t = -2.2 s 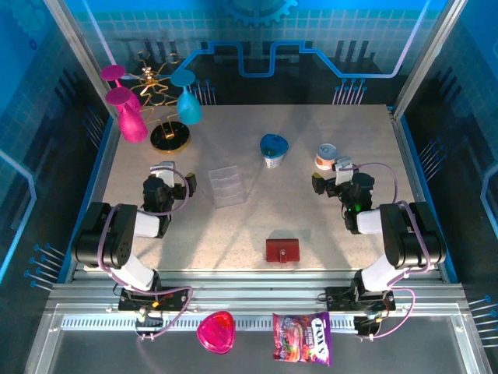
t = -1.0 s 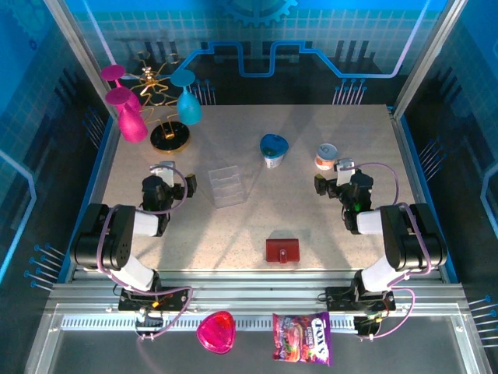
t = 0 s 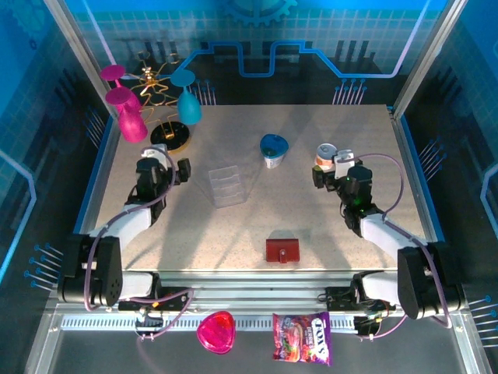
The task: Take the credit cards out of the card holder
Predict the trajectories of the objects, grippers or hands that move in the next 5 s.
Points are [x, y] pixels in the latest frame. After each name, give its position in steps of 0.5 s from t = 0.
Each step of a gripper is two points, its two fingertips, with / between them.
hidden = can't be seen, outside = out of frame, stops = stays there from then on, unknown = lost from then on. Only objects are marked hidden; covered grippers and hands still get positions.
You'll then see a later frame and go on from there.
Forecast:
clear plastic card stand: [227, 186] [227, 186] [227, 186] [227, 186] [227, 186] [232, 188] [239, 190] [250, 189] [260, 188] [265, 188] [265, 188]
robot's left gripper: [156, 163]/[183, 161] [166, 183]/[188, 173] [195, 179]/[210, 172] [205, 181]/[212, 178] [207, 178]/[211, 177] [212, 176]/[213, 176] [222, 179]/[222, 179] [241, 178]/[241, 178] [249, 174]/[249, 174] stops
robot's right gripper: [319, 167]/[346, 161] [307, 173]/[333, 166] [308, 176]/[332, 173] [311, 180]/[336, 177] [311, 179]/[336, 177] [311, 178]/[337, 176] [311, 178]/[337, 175] [312, 179]/[338, 177] [312, 181]/[338, 178] [313, 180]/[339, 178] [309, 185]/[334, 183]

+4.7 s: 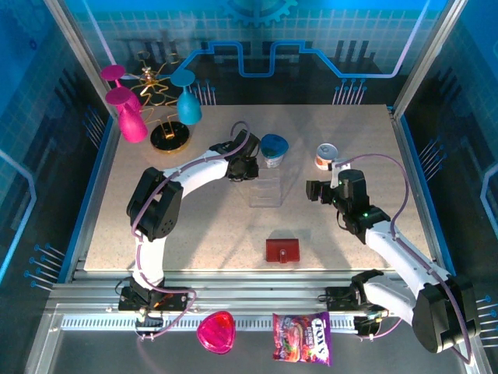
red leather card holder: [282, 250] [282, 250] [282, 250] [282, 250] [282, 250] [278, 249] [273, 247] [257, 243] stops
robot's left gripper: [249, 175]/[250, 174] [248, 173]/[251, 173] [242, 175]/[248, 174] [238, 180]/[250, 179] [238, 183]/[250, 181] [237, 182]/[250, 181] [234, 186]/[247, 185] [227, 192]/[241, 191] [235, 217]/[242, 214] [239, 229]/[242, 227] [229, 221]/[231, 219]
robot's right gripper: [312, 181]/[338, 179] [305, 189]/[329, 187] [283, 217]/[303, 215] [270, 258]/[289, 255] [269, 270]/[292, 268] [269, 253]/[291, 253] [268, 251]/[286, 252] [255, 237]/[270, 237] [256, 232]/[269, 232] [256, 239]/[268, 236] [253, 245]/[264, 241]

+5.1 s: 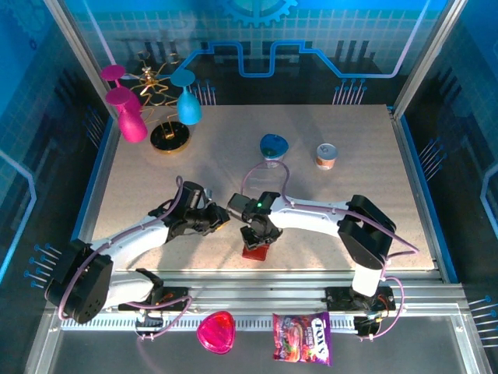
red leather card holder: [257, 243] [257, 243] [257, 243] [257, 243] [252, 239] [253, 236] [251, 237] [250, 236] stops
robot's left gripper: [227, 221]/[230, 219] [224, 225]/[226, 223] [223, 225]/[225, 224] [222, 225]/[225, 224] [236, 229]/[238, 227] [243, 231]/[245, 230] stops
robot's right gripper: [253, 245]/[264, 241] [256, 245]/[265, 241] [257, 246]/[264, 243] [261, 244]/[263, 243] [256, 238]/[257, 238] [258, 236]/[259, 236] [259, 236]/[259, 236] [253, 235]/[253, 235] [255, 233]/[255, 233] [262, 236]/[271, 237] [257, 236]/[271, 239]

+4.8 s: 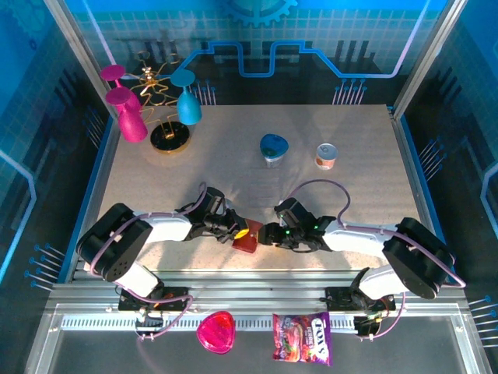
red leather card holder: [247, 235] [247, 235] [247, 235] [247, 235] [249, 235] [251, 233] [252, 228] [246, 225] [247, 227] [254, 228] [260, 229]
robot's left gripper: [247, 231]/[248, 230] [241, 226]/[244, 224] [227, 219]/[230, 217] [227, 221]/[230, 219] [228, 221]/[230, 219] [229, 222]/[231, 219] [231, 217]/[233, 215] [231, 217]/[233, 215] [240, 222]/[243, 220] [252, 223]/[254, 222] [264, 227]/[267, 225]
robot's right gripper: [260, 238]/[272, 240] [249, 232]/[266, 233] [252, 236]/[265, 235] [265, 239]/[272, 238] [268, 239]/[272, 239] [267, 229]/[267, 229] [263, 219]/[263, 219] [252, 216]/[253, 216] [265, 220]/[265, 220] [283, 223]/[283, 223] [290, 222]/[290, 222]

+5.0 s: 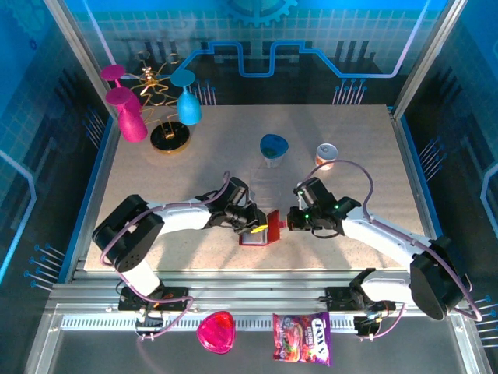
robot's left gripper: [264, 227]/[267, 225] [269, 230]/[272, 229] [270, 231]/[272, 230] [270, 230]/[272, 228] [262, 227]/[265, 226] [255, 233]/[257, 232] [253, 234]/[255, 233] [252, 234]/[254, 233] [252, 234]/[254, 233] [251, 228]/[253, 227] [248, 223]/[250, 223]
robot's right gripper: [290, 222]/[290, 222] [290, 226]/[297, 226] [282, 216]/[289, 217] [277, 225]/[281, 225] [277, 227]/[280, 227] [279, 234]/[282, 234] [279, 235]/[282, 236] [272, 232]/[275, 232] [272, 234]/[274, 234] [272, 233]/[274, 234] [268, 227]/[271, 227]

